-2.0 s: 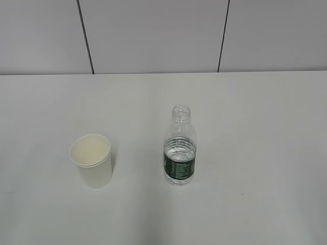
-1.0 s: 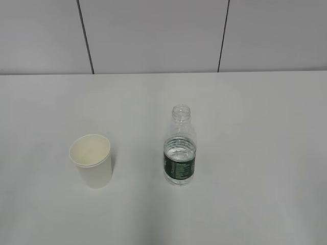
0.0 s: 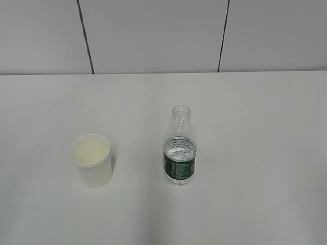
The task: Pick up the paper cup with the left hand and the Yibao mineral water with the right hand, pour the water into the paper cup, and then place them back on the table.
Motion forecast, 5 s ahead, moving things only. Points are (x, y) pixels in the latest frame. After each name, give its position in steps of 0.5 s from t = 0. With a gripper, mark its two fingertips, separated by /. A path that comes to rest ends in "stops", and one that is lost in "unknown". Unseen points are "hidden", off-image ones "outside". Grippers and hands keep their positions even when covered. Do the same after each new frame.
robot's left gripper: outside outside outside outside outside (1, 145)/(28, 151) (29, 189)/(50, 198) (40, 185)/(59, 197) (50, 175)/(67, 189) (63, 164)/(79, 180) (68, 167)/(84, 186)

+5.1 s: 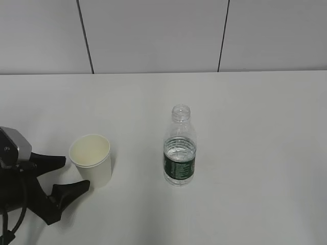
white paper cup: (92, 160) (93, 159) (95, 160) (95, 159) (97, 160) (97, 160) (99, 163) (104, 169) (109, 176) (111, 179) (111, 179)
robot's left gripper: (69, 164)/(85, 183) (74, 155)/(89, 174) (86, 154)/(102, 173) (91, 160)/(106, 178) (96, 163)/(111, 181) (95, 160)/(111, 176) (97, 162)/(111, 176) (107, 172)/(118, 189) (111, 177)/(120, 195) (112, 179)/(121, 198) (112, 179)/(121, 198)

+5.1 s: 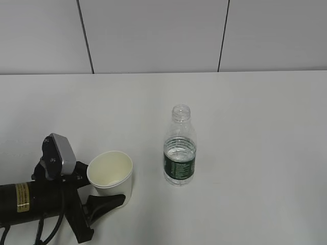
robot's right gripper: outside outside outside outside outside (305, 127)/outside (268, 162)/(291, 138) (262, 167)/(283, 144) (255, 167)/(274, 142) (254, 163)/(274, 139) (255, 162)/(273, 139)

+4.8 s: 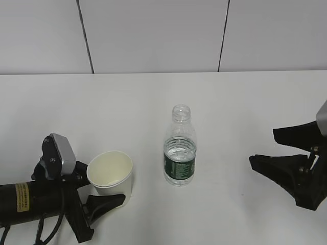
robot's right gripper: (255, 162)/(273, 139) (255, 162)/(273, 139) (256, 162)/(274, 139) (260, 158)/(279, 136) (275, 184)/(292, 159) (325, 147)/outside (325, 125)/outside (264, 138)/(289, 122) (230, 158)/(249, 139) (214, 166)/(230, 144) (208, 167)/(223, 146)

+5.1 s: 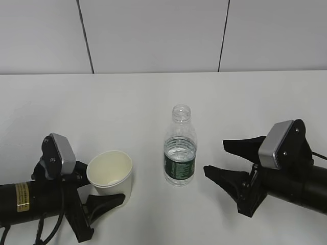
robot's right gripper: (208, 167)/(224, 146) (208, 167)/(224, 146) (208, 167)/(224, 146) (207, 179)/(222, 159) (203, 175)/(217, 154) (195, 176)/(208, 154) (190, 173)/(206, 150) (186, 169)/(200, 146) (181, 167)/(193, 143) (173, 167)/(186, 144) (169, 168)/(181, 146)

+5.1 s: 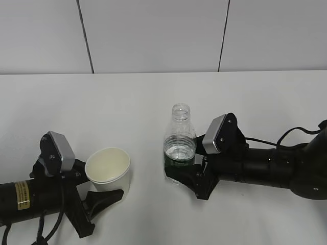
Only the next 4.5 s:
white paper cup: (109, 175) (108, 173) (106, 171) (104, 167) (104, 160) (114, 157) (123, 154) (136, 157) (152, 164) (160, 149)
clear water bottle with green label: (180, 146) (180, 145) (181, 145) (183, 141) (183, 140) (187, 135) (191, 131) (193, 128) (193, 128) (195, 127)
robot's left gripper: (110, 175)/(120, 193) (108, 173)/(118, 190) (107, 172)/(118, 188) (104, 168)/(115, 183) (104, 160)/(116, 174) (113, 147)/(124, 161) (127, 146)/(136, 161) (134, 153)/(142, 169) (152, 164)/(158, 183) (160, 149)/(167, 165)
robot's right gripper: (169, 168)/(180, 146) (170, 164)/(181, 145) (171, 162)/(181, 146) (173, 157)/(184, 143) (173, 157)/(184, 143) (179, 147)/(191, 135) (182, 145)/(194, 134) (184, 145)/(196, 133) (185, 145)/(197, 132) (188, 142)/(199, 128)

